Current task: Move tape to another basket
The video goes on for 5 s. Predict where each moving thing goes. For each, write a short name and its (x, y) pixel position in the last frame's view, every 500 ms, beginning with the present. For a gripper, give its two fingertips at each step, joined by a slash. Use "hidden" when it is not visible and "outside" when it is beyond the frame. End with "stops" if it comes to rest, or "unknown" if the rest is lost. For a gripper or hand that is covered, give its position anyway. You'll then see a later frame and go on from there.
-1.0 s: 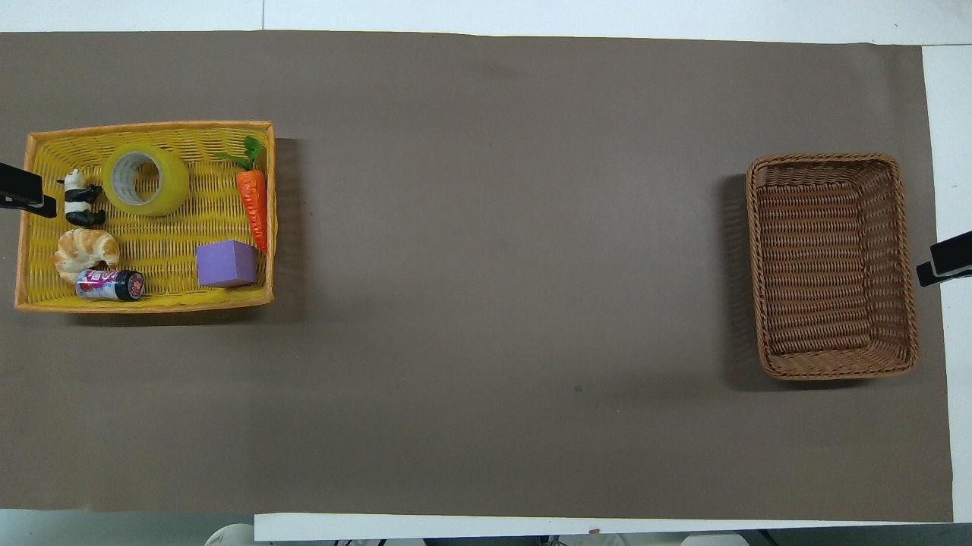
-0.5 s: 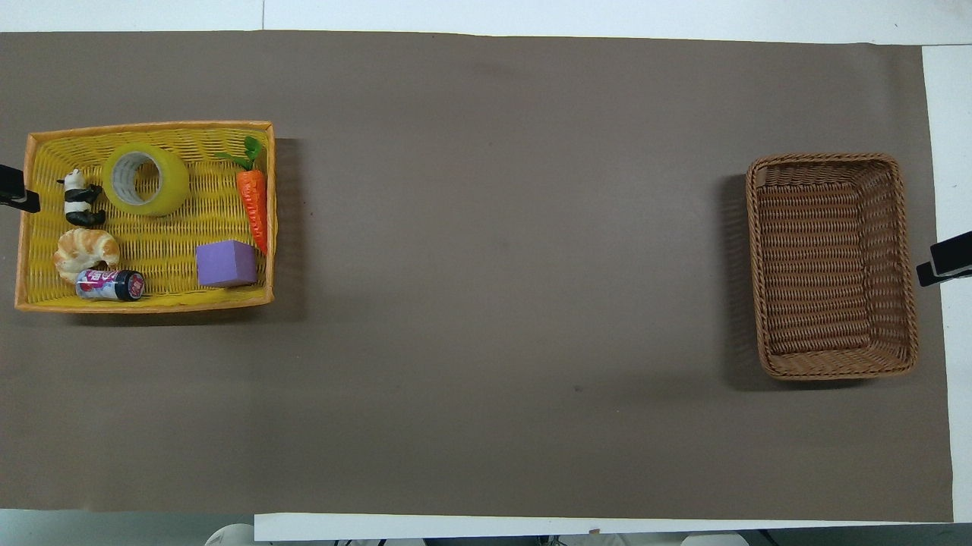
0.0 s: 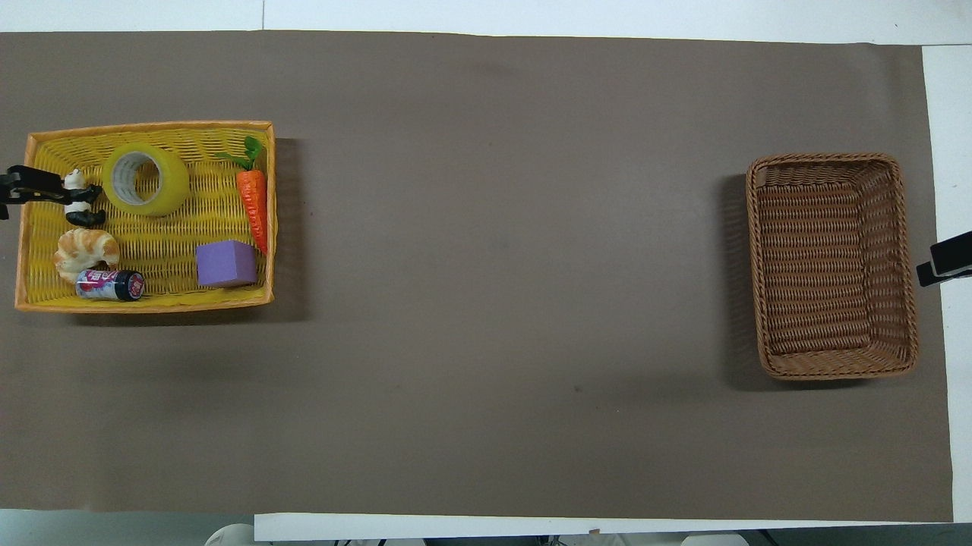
yellow tape roll: (146, 181) (146, 181) (146, 181) (146, 178) (165, 146) (348, 171) (404, 205) stops
robot's left gripper: (62, 196)/(3, 210) (109, 182)/(66, 192) (131, 182)/(98, 189) (128, 186)/(116, 188) (155, 156)/(142, 159) (342, 188)/(329, 192) (382, 217)/(369, 220) stops
robot's right gripper: outside/(923, 276) outside/(923, 276) outside/(923, 276) outside/(923, 276) outside/(923, 276) outside/(923, 276) outside/(913, 273) (743, 217)/(708, 206) (550, 191)/(537, 150) (490, 209)/(467, 178) (459, 226)/(432, 202)

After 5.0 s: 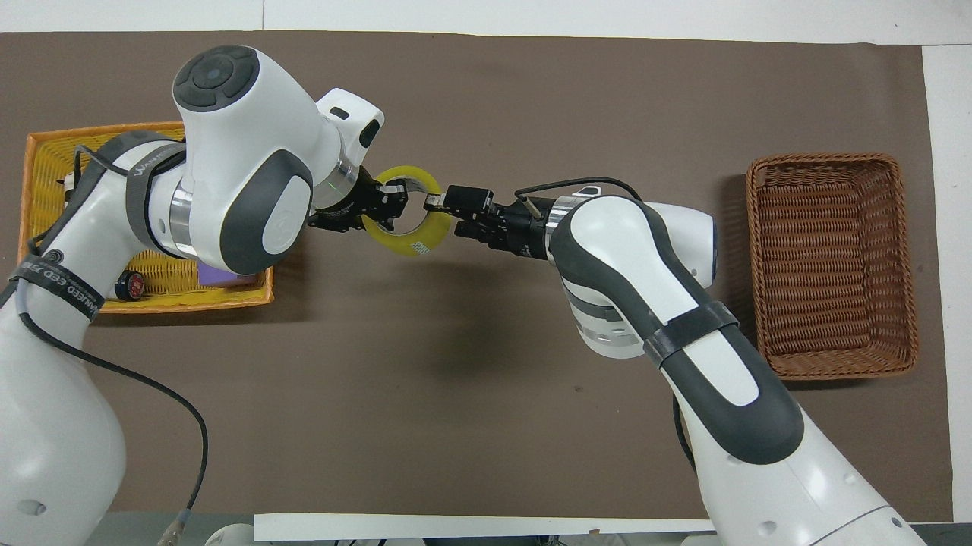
yellow tape roll: (407, 211) (405, 214) (399, 215) (413, 209) (557, 210) (776, 245) (845, 269) (826, 276) (822, 271) stops
robot's left gripper: (384, 222)/(371, 226) (383, 224)/(370, 228) (383, 214)/(344, 226) (167, 159)/(99, 186) outside outside outside outside outside (25, 211)/outside (19, 212)/outside
robot's right gripper: (459, 226)/(432, 202) (449, 220)/(430, 203) (440, 227)/(422, 212) (442, 224)/(425, 209) (577, 191)/(565, 176) (876, 238)/(876, 226) (862, 266)/(860, 264) (850, 272)/(846, 272) (854, 254)/(843, 256) (920, 193)/(875, 218) outside/(916, 255)

